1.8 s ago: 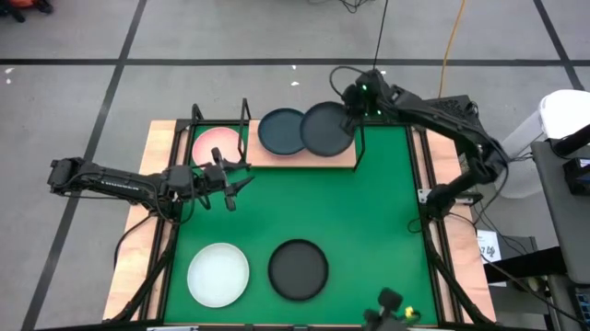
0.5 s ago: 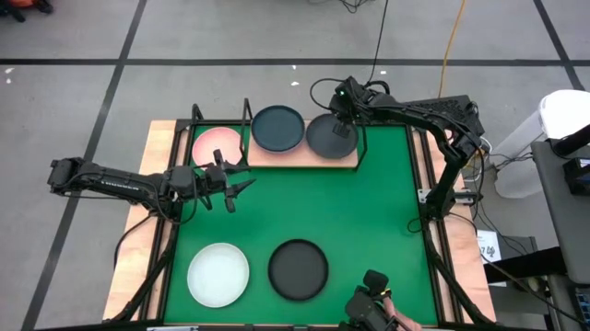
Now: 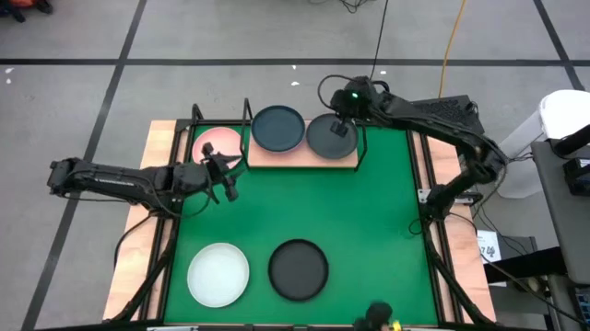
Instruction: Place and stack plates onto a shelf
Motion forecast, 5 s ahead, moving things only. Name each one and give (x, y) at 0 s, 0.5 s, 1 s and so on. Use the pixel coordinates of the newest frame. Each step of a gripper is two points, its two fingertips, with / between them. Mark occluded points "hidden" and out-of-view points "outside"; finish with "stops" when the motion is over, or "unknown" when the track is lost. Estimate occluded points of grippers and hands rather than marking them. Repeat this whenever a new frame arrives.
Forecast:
pink plate: (218, 150) (218, 150) (213, 150) (208, 150) (203, 150) (218, 102) (289, 104) (311, 115) (333, 126) (333, 129) (333, 131)
robot's left gripper: (243, 157)/(249, 167) (225, 157)/(232, 165) (226, 168)/(231, 177) (222, 166)/(228, 174) (220, 168)/(220, 169) (235, 130)/(235, 131) (289, 132)/(289, 133) (319, 141)/(318, 143) (322, 149)/(321, 150) (326, 142)/(324, 150) (316, 140)/(317, 149)
robot's right gripper: (333, 106)/(335, 103) (329, 145)/(331, 141) (330, 164)/(331, 159) (330, 164)/(331, 160) (330, 165)/(331, 161) (330, 166)/(331, 162) (353, 170)/(354, 165) (361, 177)/(362, 172) (364, 181)/(364, 176) (364, 181)/(364, 176) (359, 188)/(359, 183)

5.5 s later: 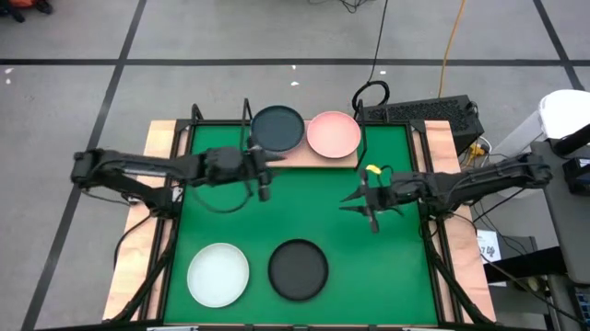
black plate: (298, 269) (298, 269) (298, 269) (298, 269) (297, 269) (298, 233) (321, 136) (325, 125) (328, 130) stops
robot's left gripper: (287, 157)/(290, 167) (257, 168)/(259, 177) (255, 171)/(258, 179) (255, 169)/(258, 178) (256, 168)/(258, 177) (256, 169)/(258, 177) (256, 170)/(259, 179) (256, 171)/(259, 180) (256, 171)/(259, 180) (256, 172)/(258, 181) (249, 206)/(250, 214)
robot's right gripper: (341, 207)/(340, 203) (329, 241)/(327, 237) (333, 257)/(328, 251) (331, 263)/(323, 255) (323, 266)/(317, 261) (318, 249)/(318, 249) (325, 167)/(325, 167) (331, 149)/(331, 149) (335, 150)/(335, 146) (332, 150)/(333, 141) (340, 178)/(341, 167)

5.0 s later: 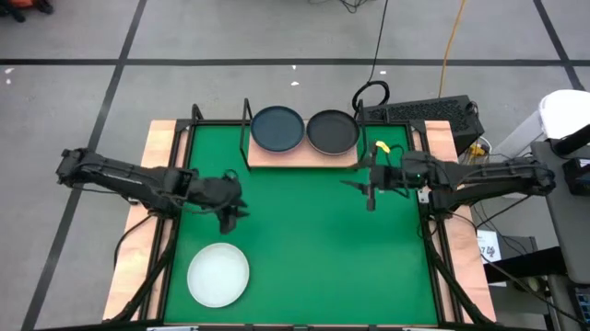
white plate: (218, 275) (218, 275) (218, 275) (241, 262) (265, 249) (293, 193) (321, 136) (327, 121) (331, 123) (333, 128) (334, 129)
robot's left gripper: (249, 206)/(250, 214) (232, 239)/(232, 246) (229, 242)/(229, 249) (229, 248)/(229, 249) (266, 222)/(266, 222) (292, 132)/(292, 133) (306, 106)/(306, 106) (307, 105)/(307, 106) (310, 106)/(312, 108) (308, 102)/(312, 108) (304, 106)/(308, 112)

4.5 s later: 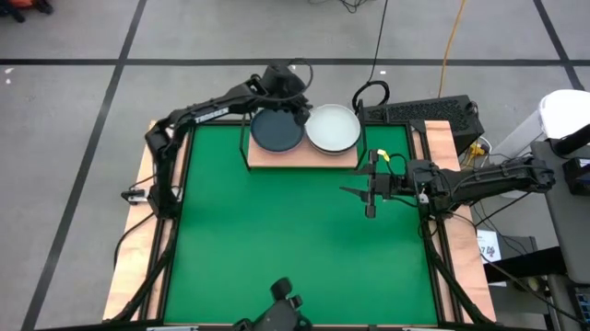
robot's left gripper: (308, 102)/(312, 108) (304, 106)/(308, 112) (311, 103)/(313, 108) (294, 138)/(294, 138) (234, 159)/(234, 159) (217, 165)/(217, 165) (210, 165)/(210, 165) (219, 170)/(219, 170) (221, 176)/(221, 176) stops
robot's right gripper: (341, 186)/(342, 175) (341, 186)/(342, 175) (346, 179)/(347, 168) (377, 173)/(379, 163) (389, 169)/(389, 169) (386, 173)/(386, 173) (386, 169)/(386, 169) (381, 179)/(381, 179) stops

